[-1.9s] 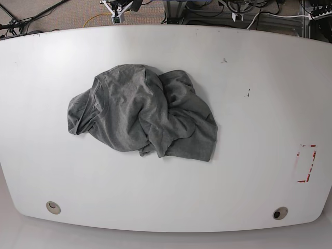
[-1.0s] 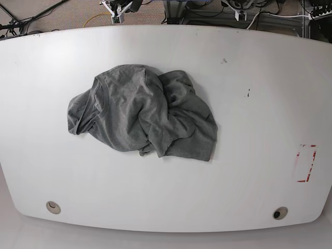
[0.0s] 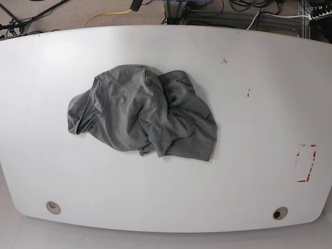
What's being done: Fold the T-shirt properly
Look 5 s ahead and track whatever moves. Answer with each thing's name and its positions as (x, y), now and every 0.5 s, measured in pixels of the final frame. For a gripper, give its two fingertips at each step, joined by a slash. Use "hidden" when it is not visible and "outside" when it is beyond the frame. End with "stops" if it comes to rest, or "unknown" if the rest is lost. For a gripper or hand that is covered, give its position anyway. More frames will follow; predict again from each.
grey T-shirt: (144, 113) (144, 113) (144, 113) (144, 113) (144, 113) (144, 113) (144, 113) (143, 111) (139, 108) (134, 104) (133, 105)
robot's left gripper: outside (261, 4)/(248, 2) (278, 20)/(261, 18) (282, 38)/(260, 36) (283, 54)/(261, 53) (282, 66)/(260, 65) (284, 83)/(261, 83) (278, 113)/(256, 115) (251, 145)/(231, 149) (219, 142)/(201, 141) (196, 140)/(185, 139)
robot's right gripper: outside outside (103, 22)/(97, 22) (110, 55)/(96, 56) (106, 77)/(88, 74) (102, 85)/(88, 78) (120, 87)/(110, 82) (109, 82)/(109, 81) (97, 85)/(97, 85) (90, 86)/(89, 86) (90, 90)/(89, 90)

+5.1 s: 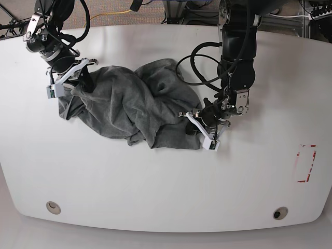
grey T-shirt: (133, 105) (165, 125) (194, 156) (207, 196) (197, 178) (191, 131) (190, 115) (191, 107) stops
robot's left gripper: (193, 139)/(190, 138) (223, 160)/(222, 160) (271, 196)/(270, 196) (313, 247)/(312, 247) (300, 211)/(299, 211) (277, 132)/(277, 132) (271, 97)/(270, 97) (278, 94)/(277, 94) stops
robot's right gripper: (90, 91)/(89, 91) (93, 120)/(92, 120) (91, 179)/(91, 179) (84, 246)/(83, 246) (87, 203)/(87, 203) (96, 135)/(95, 136) (102, 99)/(101, 99) (109, 80)/(100, 81) (104, 79)/(93, 79) (119, 81)/(108, 82) (117, 90)/(112, 91)

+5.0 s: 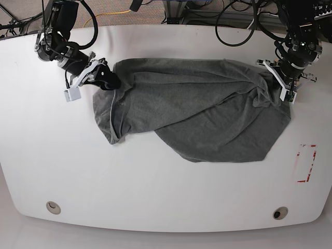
grey T-shirt: (192, 106) (192, 106) (192, 106) (194, 105) (194, 104) (194, 104) (194, 105) (194, 105) (194, 105) (195, 104) (202, 104)
robot's left gripper: (278, 94)/(277, 94) (278, 94)/(277, 94) (278, 94)/(277, 94) (305, 85)/(290, 84) (307, 89)/(292, 89) (297, 100)/(282, 97) (278, 128)/(263, 125) (274, 113)/(258, 112) (269, 108)/(254, 106) (264, 107)/(262, 107) (282, 119)/(281, 119)
robot's right gripper: (117, 90)/(112, 91) (128, 88)/(118, 90) (125, 88)/(124, 88) (124, 85)/(123, 85) (124, 85)/(124, 85) (124, 86)/(124, 86) (124, 88)/(124, 88) (123, 89)/(123, 89) (124, 89)/(123, 89) (123, 89)/(123, 89) (117, 91)/(117, 91)

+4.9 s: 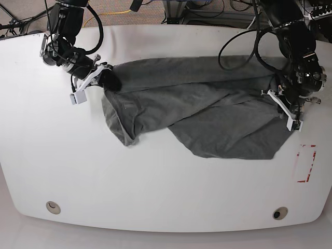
grey T-shirt: (201, 104) (206, 101) (218, 93) (219, 93) (220, 92) (220, 92) (220, 92) (220, 93) (220, 93) (219, 93) (208, 102)
robot's left gripper: (281, 116)/(280, 116) (292, 117)/(292, 116) (314, 100)/(300, 97) (321, 81)/(305, 78) outside/(320, 63) outside/(323, 61) (330, 55)/(318, 58) (325, 61)/(312, 63) (317, 67)/(315, 68) (324, 85)/(324, 85) (329, 115)/(329, 115)
robot's right gripper: (119, 91)/(118, 91) (114, 95)/(114, 95) (114, 93)/(114, 93) (115, 92)/(114, 92) (115, 92)/(115, 92) (115, 92)/(114, 92) (115, 92)/(114, 92) (115, 92)/(114, 92) (115, 92)/(114, 92) (117, 87)/(116, 87) (98, 102)/(98, 102)

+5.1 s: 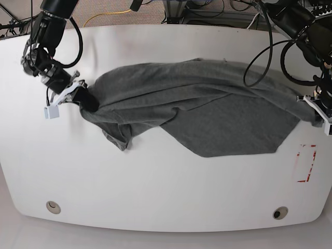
grey T-shirt: (205, 104) (190, 141) (185, 184) (201, 220) (196, 198) (178, 150) (176, 120) (177, 103) stops
robot's left gripper: (322, 124)/(321, 124) (312, 173)/(311, 173) (331, 238)/(331, 238) outside outside (302, 152)/(302, 152) (299, 77)/(299, 77) (300, 50)/(299, 50) (309, 56)/(292, 53) (328, 78)/(311, 77) outside/(320, 80)
robot's right gripper: (94, 112)/(94, 112) (80, 164)/(80, 164) (77, 231)/(77, 231) outside (63, 212)/(63, 212) (71, 151)/(71, 151) (76, 106)/(76, 106) (77, 87)/(76, 86) (73, 100)/(64, 94) (77, 140)/(61, 135) (86, 140)/(68, 136)

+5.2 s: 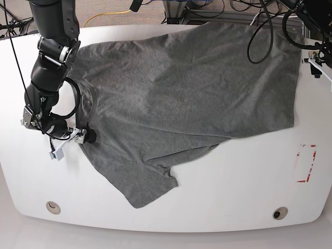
grey T-shirt: (178, 102) (178, 102) (178, 102) (178, 101) (177, 101) (177, 100) (183, 101) (186, 149) (189, 215) (181, 185) (175, 153)
robot's left gripper: outside/(319, 81) outside/(320, 86) (327, 101)/(308, 105) (304, 119)/(286, 122) (293, 123)/(278, 125) (281, 121)/(280, 121) (295, 131)/(294, 131) (314, 171)/(313, 171) outside (322, 202)/(321, 202) (299, 128)/(298, 127)
robot's right gripper: (92, 143)/(73, 139) (100, 149)/(88, 145) (98, 144)/(96, 144) (97, 143)/(95, 143) (97, 142)/(96, 142) (92, 142)/(91, 142) (82, 151)/(81, 151) (61, 193)/(60, 193) outside (45, 211)/(44, 211) (60, 128)/(60, 128)

